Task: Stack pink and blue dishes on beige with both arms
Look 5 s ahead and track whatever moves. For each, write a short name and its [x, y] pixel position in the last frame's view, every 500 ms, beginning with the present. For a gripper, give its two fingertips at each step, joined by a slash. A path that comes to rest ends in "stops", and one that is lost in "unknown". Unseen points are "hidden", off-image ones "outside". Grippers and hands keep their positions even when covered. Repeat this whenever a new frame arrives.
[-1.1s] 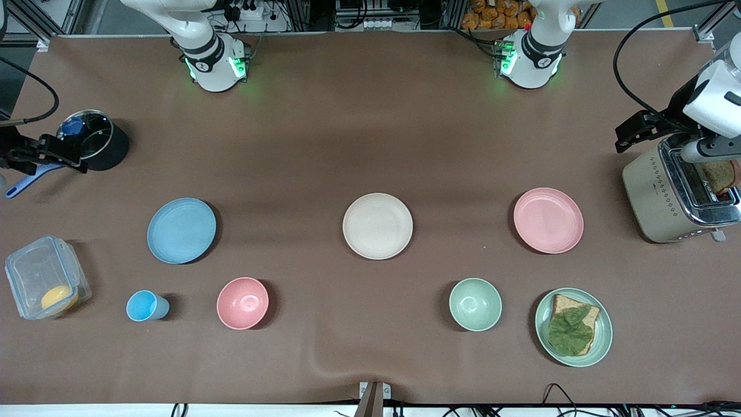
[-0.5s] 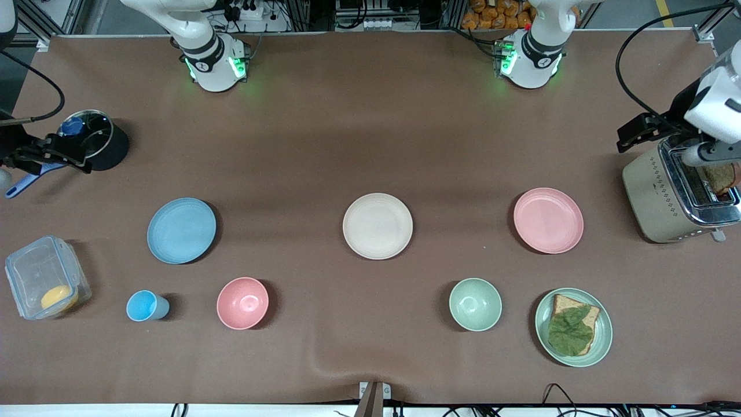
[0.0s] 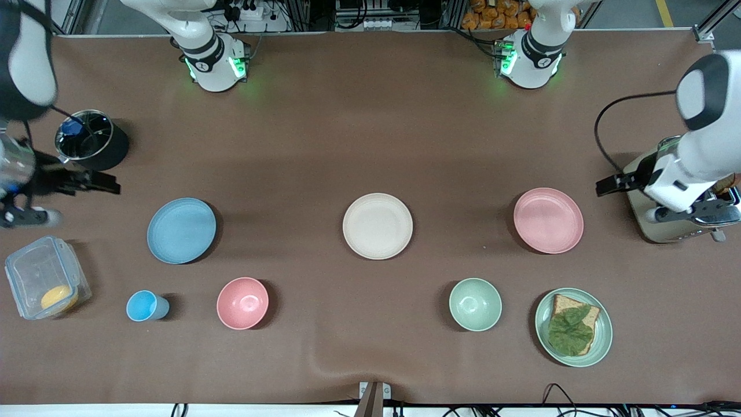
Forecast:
pink plate: [549, 220] [549, 220] [550, 221] [552, 222] [555, 223] [522, 224] [466, 224] [411, 224] [379, 221] stops
blue plate: [182, 231] [182, 231] [182, 231] [182, 231] [182, 231] [182, 230] [184, 230] [185, 229] [211, 218] [283, 223] [317, 227]
robot's left gripper: [601, 191]/[639, 185] [579, 207]/[610, 201] [574, 211]/[602, 205] [570, 214]/[595, 208] [577, 214]/[582, 213] [578, 222]/[579, 222] [493, 212]/[495, 211] [427, 206]/[428, 206] [407, 208]/[408, 207] [402, 209]/[410, 206] [452, 241]/[483, 230]
robot's right gripper: [75, 190]/[116, 189] [107, 226]/[139, 230] [120, 237]/[149, 240] [139, 225]/[167, 228] [143, 225]/[166, 228] [155, 226]/[158, 227] [149, 229]/[150, 229] [142, 229]/[143, 229] [176, 217]/[177, 217] [248, 220]/[249, 220] [283, 219]/[284, 219]

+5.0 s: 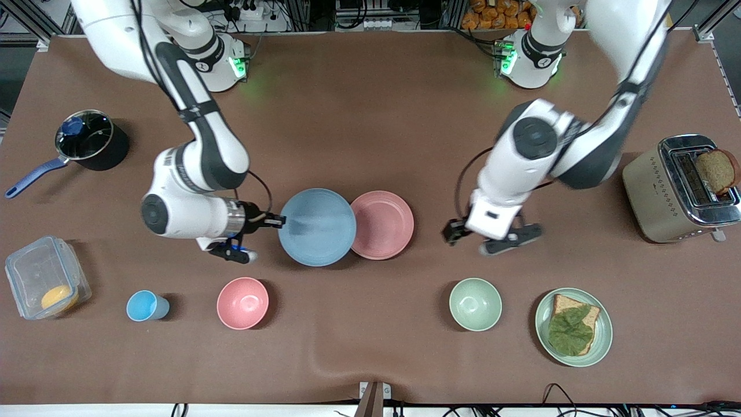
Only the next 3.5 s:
blue plate: [317, 227] [362, 222] [375, 221] stops
robot's left gripper: [454, 241]/[486, 230] [565, 209]/[610, 200] [629, 180]/[677, 175] [632, 168]/[681, 163] [624, 160]/[672, 155] [624, 152]/[673, 148] stops
robot's right gripper: [284, 219]/[285, 219] [331, 212]/[332, 213] [345, 211]/[346, 211] [337, 210]/[352, 215] [212, 216]/[242, 221] [101, 203]/[137, 201] [59, 178]/[104, 174] [45, 160]/[91, 157]

